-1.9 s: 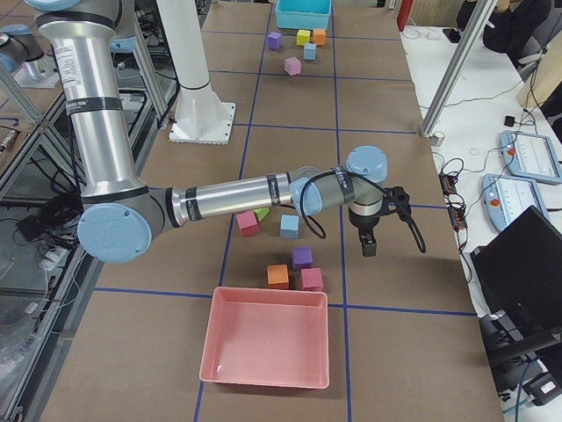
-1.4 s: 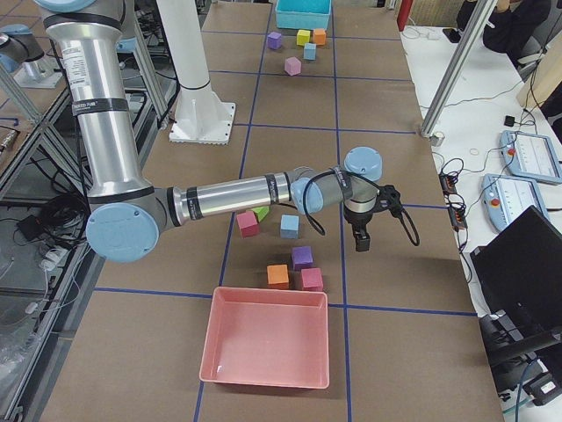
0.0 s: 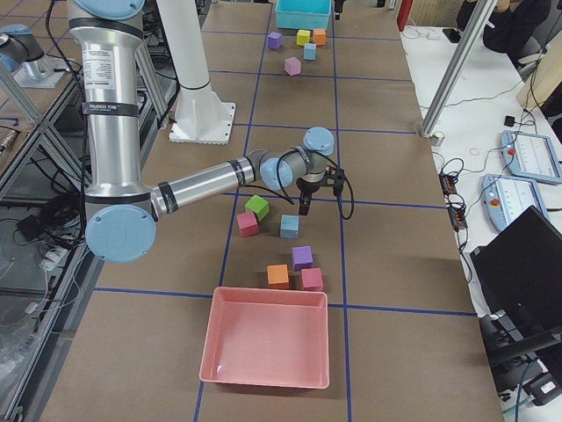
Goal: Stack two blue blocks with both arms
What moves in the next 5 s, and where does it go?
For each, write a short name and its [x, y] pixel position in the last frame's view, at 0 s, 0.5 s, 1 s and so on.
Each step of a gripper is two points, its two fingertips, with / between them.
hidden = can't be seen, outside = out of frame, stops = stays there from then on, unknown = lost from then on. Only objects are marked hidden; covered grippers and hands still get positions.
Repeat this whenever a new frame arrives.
light blue block: [289, 226] [289, 226] [289, 226] [289, 226] [289, 226] [289, 226] [289, 226] [289, 225] [291, 224] [293, 219] [303, 189]
robot's right gripper: [304, 192]/[301, 214] [297, 201]/[295, 221] [294, 209]/[292, 229] [292, 214]/[290, 234] [291, 215]/[289, 235] [291, 218]/[289, 238] [292, 217]/[290, 238] [292, 213]/[290, 233] [292, 215]/[291, 233] [295, 215]/[295, 227] [310, 192]/[309, 203]

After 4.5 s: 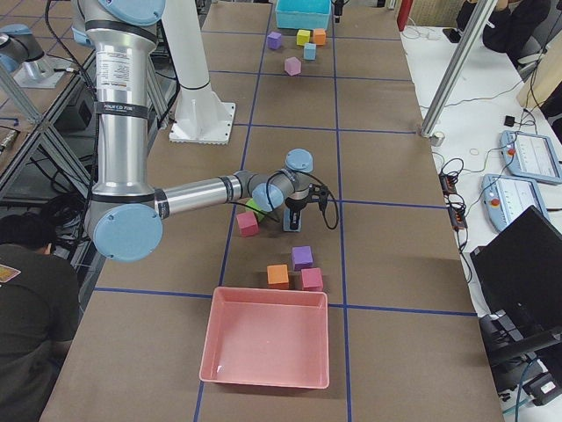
light blue block: [292, 221] [302, 191] [313, 161] [318, 136] [313, 124] [310, 119] [308, 114] [307, 112] [309, 113] stops
robot's left gripper: [337, 17]/[334, 24] [336, 23]/[335, 30] [330, 33]/[330, 40] [321, 42]/[321, 49] [314, 46]/[314, 53] [311, 49]/[311, 57] [309, 49]/[308, 56] [308, 49]/[308, 56] [308, 50]/[308, 57] [308, 52]/[308, 57] [312, 46]/[312, 50]
robot's right gripper: [295, 216]/[294, 228] [308, 195]/[308, 206] [323, 156]/[322, 166] [320, 132]/[319, 142] [315, 121]/[314, 130] [312, 121]/[311, 129] [309, 115]/[308, 123] [311, 108]/[310, 116] [315, 112]/[314, 120] stops

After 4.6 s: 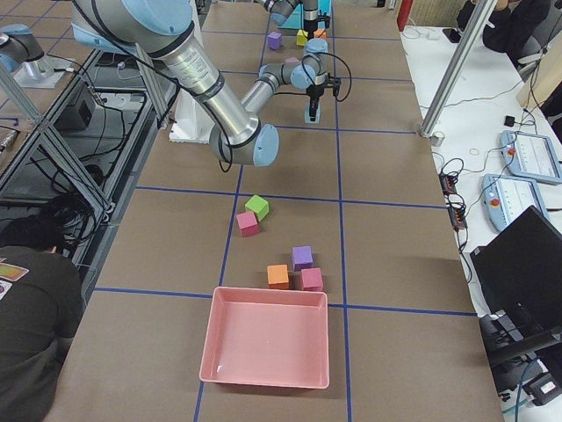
light blue block: hidden hidden hidden [329, 47] [325, 64] [321, 81] [319, 93] [319, 100] [318, 104] stops
robot's left gripper: [308, 52]/[308, 56] [314, 45]/[314, 49] [324, 43]/[326, 47] [327, 46]/[329, 51] [324, 64]/[327, 69] [319, 82]/[322, 88] [316, 94]/[319, 101] [317, 101]/[319, 108] [318, 106]/[320, 113] stops
robot's right gripper: [314, 112]/[313, 121] [313, 114]/[312, 123] [312, 119]/[311, 127] [317, 114]/[315, 127] [346, 117]/[347, 133] [379, 159]/[384, 179] [396, 202]/[406, 227] [396, 218]/[407, 246] [392, 214]/[403, 242] stops

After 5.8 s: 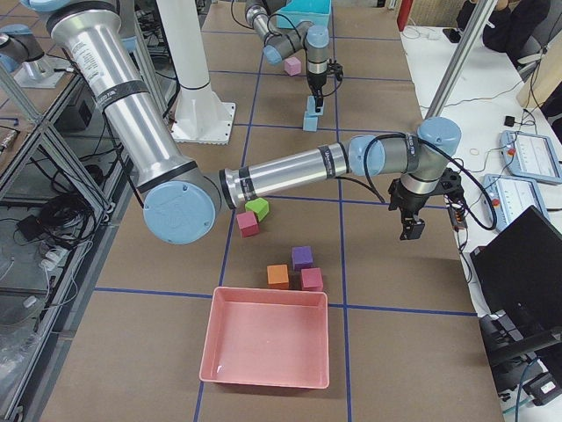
robot's left gripper: [313, 105]/[315, 113] [310, 108]/[312, 115] [310, 107]/[311, 115] [309, 103]/[312, 115] [311, 90]/[313, 101] [332, 45]/[332, 54] [343, 8]/[340, 16] outside outside outside outside
robot's right gripper: [392, 211]/[403, 238] [392, 210]/[403, 237] [392, 209]/[403, 236] [392, 209]/[403, 236] [392, 209]/[403, 236] [390, 209]/[401, 236] [393, 203]/[403, 229] [395, 197]/[405, 223] [388, 196]/[398, 222] [354, 193]/[360, 220] [348, 192]/[353, 219]

